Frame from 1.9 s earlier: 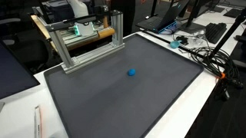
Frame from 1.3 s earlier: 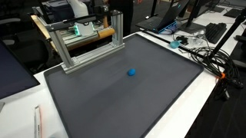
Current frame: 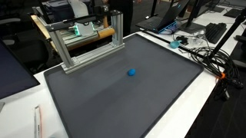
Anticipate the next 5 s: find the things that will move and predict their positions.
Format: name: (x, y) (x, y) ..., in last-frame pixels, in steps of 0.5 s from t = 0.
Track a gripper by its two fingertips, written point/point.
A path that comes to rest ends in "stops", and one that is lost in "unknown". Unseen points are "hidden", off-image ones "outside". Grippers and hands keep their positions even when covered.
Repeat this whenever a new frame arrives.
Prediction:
gripper: outside (101, 1)/(114, 1) (100, 11)/(113, 10) (99, 13)/(112, 12) (97, 13)/(110, 12) (97, 12)/(110, 11) (100, 13)/(108, 12) (100, 13)/(108, 12) (99, 13)/(109, 11) (101, 13)/(109, 12) (101, 13)/(107, 12)

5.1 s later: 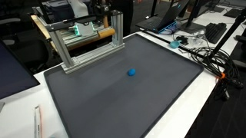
wooden roller with handle: (106, 29) (108, 28) (118, 26) (128, 25) (137, 35) (138, 44) (138, 53) (136, 61) (135, 63) (135, 64) (137, 66)
gripper: (101, 13)/(107, 12) (102, 10)/(109, 9) outside outside (136, 14)/(141, 13) (137, 22)/(142, 20) (138, 36)/(142, 33) (135, 47)/(139, 44) (134, 48)/(138, 45) (134, 50)/(139, 46) (136, 52)/(140, 48)

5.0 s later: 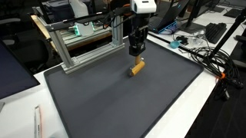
gripper: (136, 52)/(140, 48) (137, 56)/(142, 52) (138, 56)/(142, 52) (136, 47)/(141, 44) (134, 48)/(139, 45) (132, 50)/(137, 47) (132, 51)/(137, 48) (133, 52)/(138, 49) stops

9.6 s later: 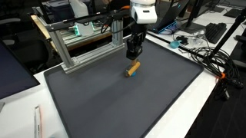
wooden roller with handle: (133, 67) (135, 68) (137, 68) (139, 67) (138, 58) (133, 47) (131, 48) (131, 54) (132, 61) (132, 63) (133, 66)
gripper: (133, 55)/(137, 51) (133, 55)/(137, 51) (135, 53)/(138, 50) (140, 53)/(142, 50) (140, 39)/(139, 37) (133, 28)/(130, 26) (133, 30)/(130, 27) (133, 37)/(128, 35) (136, 45)/(131, 42) (137, 51)/(131, 48) (137, 52)/(132, 49)

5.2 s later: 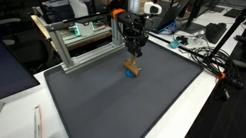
wooden roller with handle: (132, 66) (132, 67) (131, 67) (129, 68) (127, 68) (125, 68) (123, 67) (129, 65) (132, 69) stops
gripper: (137, 53)/(131, 49) (136, 53)/(131, 50) (135, 53)/(130, 50) (134, 54)/(129, 50) (130, 58)/(125, 54) (129, 58)/(124, 54) (129, 52)/(124, 48) (135, 48)/(129, 45) (138, 54)/(132, 50) stops

